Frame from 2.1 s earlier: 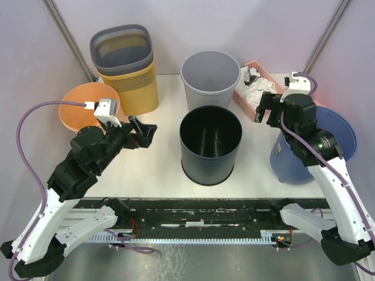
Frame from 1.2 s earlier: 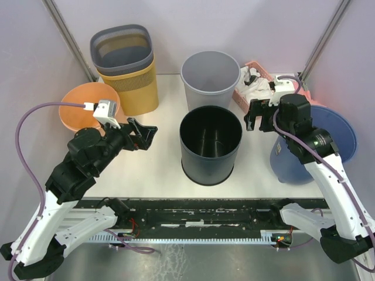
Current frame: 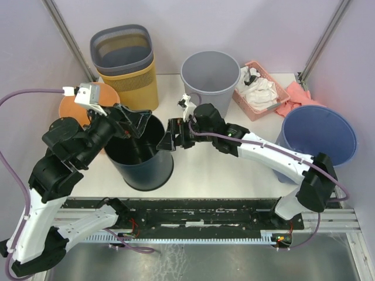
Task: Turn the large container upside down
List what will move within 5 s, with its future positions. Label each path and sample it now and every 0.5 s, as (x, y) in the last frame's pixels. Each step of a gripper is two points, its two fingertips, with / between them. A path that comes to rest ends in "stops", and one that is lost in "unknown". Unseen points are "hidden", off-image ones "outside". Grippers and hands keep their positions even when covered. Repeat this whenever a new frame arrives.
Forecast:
large blue bucket: (313, 144) (313, 144) (313, 144) (313, 145) (296, 150) (225, 147) (219, 149) (219, 155) (226, 158) stops
robot's left gripper: (130, 106)/(151, 109) (153, 106)/(174, 110) (206, 128)/(226, 139) (204, 139)/(223, 149) (199, 133)/(218, 140) (186, 117)/(205, 122) (196, 124)/(215, 130) (190, 132)/(209, 137) (189, 134)/(208, 139) (184, 137)/(203, 136) (185, 137)/(202, 133)
robot's right gripper: (159, 146)/(173, 142) (246, 107)/(274, 107) (287, 118)/(316, 121) (271, 137)/(292, 136) (275, 140)/(275, 140) (230, 134)/(230, 134) (241, 133)/(243, 135) (252, 141)/(263, 147) (260, 146)/(261, 146) (261, 143)/(261, 143) (261, 142)/(261, 142)

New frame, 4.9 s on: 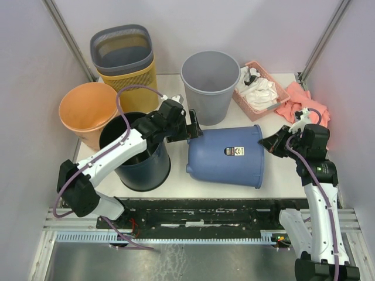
large blue bucket: (227, 156) (227, 155) (227, 149) (216, 138) (221, 155) (229, 164) (231, 166) (252, 158) (281, 149) (281, 149) (308, 148)
robot's left gripper: (183, 137)/(201, 134) (192, 139)/(207, 133) (193, 128)/(208, 121) (208, 96)/(221, 88) (233, 114)/(246, 109) (197, 104)/(213, 103) (193, 162)/(206, 176) (218, 164)/(231, 180) (227, 144)/(241, 161) (147, 120)/(170, 124) (162, 127)/(185, 133)
robot's right gripper: (261, 142)/(261, 142) (262, 141)/(262, 141) (263, 134)/(263, 134) (254, 145)/(254, 145) (250, 156)/(253, 160) (264, 128)/(278, 140) (260, 130)/(277, 134) (266, 138)/(285, 143) (272, 123)/(296, 124) (226, 133)/(246, 128) (264, 141)/(288, 140)

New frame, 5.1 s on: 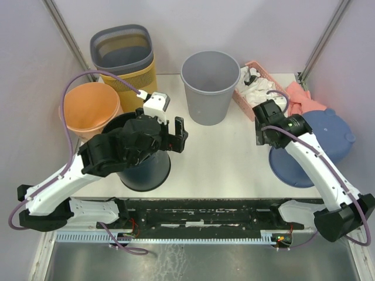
light grey bin: (210, 87) (210, 87) (210, 87) (210, 87) (214, 100) (205, 134) (201, 142) (206, 143) (213, 139) (212, 132) (209, 127)
robot's left gripper: (163, 127)/(186, 133) (167, 130)/(190, 136) (166, 132)/(189, 138) (154, 131)/(178, 135) (156, 131)/(179, 135) (165, 129)/(189, 133) (168, 130)/(191, 134) (170, 118)/(192, 118) (175, 100)/(195, 98) (180, 105)/(197, 104) (174, 101)/(191, 100)
robot's right gripper: (267, 140)/(291, 140) (242, 138)/(265, 137) (211, 109)/(233, 107) (184, 93)/(201, 83) (197, 140)/(210, 128) (212, 158)/(227, 148) (205, 148)/(217, 153) (208, 140)/(208, 140) (226, 148)/(226, 148) (222, 146)/(222, 146) (219, 146)/(219, 146)

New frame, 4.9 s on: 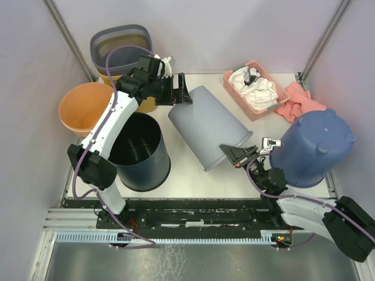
light grey bin: (209, 128) (208, 125) (206, 122) (203, 115) (209, 115) (215, 118) (217, 119) (217, 119) (198, 93) (190, 81) (189, 81)
robot's left gripper: (175, 104)/(192, 102) (176, 95)/(192, 93) (180, 100)/(194, 99) (184, 89)/(197, 90) (193, 97)/(204, 98) (195, 101)/(207, 101) (186, 104)/(201, 105) (159, 109)/(177, 113) (139, 120)/(159, 124) (129, 127)/(150, 130) (117, 131)/(139, 132)
robot's right gripper: (220, 145)/(220, 146) (219, 146)/(219, 146) (216, 144)/(216, 144) (199, 139)/(202, 144) (199, 143)/(205, 155) (207, 154)/(217, 167) (217, 154)/(232, 161) (216, 146)/(234, 144) (189, 104)/(208, 103) (190, 101)/(207, 100) (177, 107)/(194, 105)

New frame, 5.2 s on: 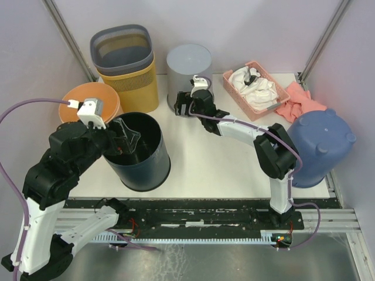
dark navy bin: (136, 152) (136, 152) (136, 152) (136, 152) (136, 152) (149, 149) (183, 144) (192, 140) (186, 141) (188, 140) (193, 141)
light grey bin: (189, 81) (193, 72) stops
robot's left gripper: (117, 133)/(139, 133) (116, 138)/(138, 138) (124, 135)/(146, 134) (152, 142)/(173, 146) (160, 142)/(167, 143) (172, 141)/(172, 141) (204, 123)/(204, 123) (176, 124)/(176, 124) (168, 131)/(168, 131) stops
robot's right gripper: (176, 105)/(193, 103) (189, 85)/(207, 88) (207, 100)/(227, 101) (232, 112)/(254, 111) (233, 115)/(256, 114) (236, 117)/(260, 115) (245, 107)/(271, 106) (232, 119)/(249, 120) (219, 132)/(229, 136) (217, 129)/(221, 132) (223, 128)/(223, 128)

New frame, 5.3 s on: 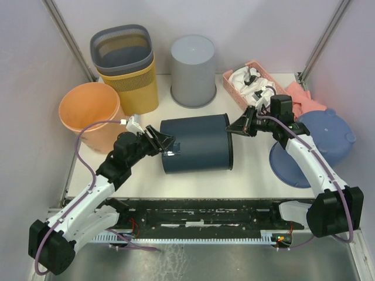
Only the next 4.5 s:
dark navy bin: (197, 143) (224, 138) (241, 138) (238, 139) (247, 131) stops
robot's left gripper: (166, 141)/(174, 137) (156, 147)/(171, 142) (153, 145)/(169, 141) (150, 144)/(167, 139) (144, 107)/(164, 103) (139, 71)/(161, 67) (138, 38)/(160, 34) (143, 48)/(161, 45) (143, 48)/(155, 46) (144, 48)/(153, 46)
robot's right gripper: (226, 130)/(226, 130) (241, 115)/(241, 115) (238, 123)/(238, 123) (221, 143)/(221, 143) (223, 144)/(237, 128) (216, 135)/(236, 120) (212, 132)/(232, 118) stops

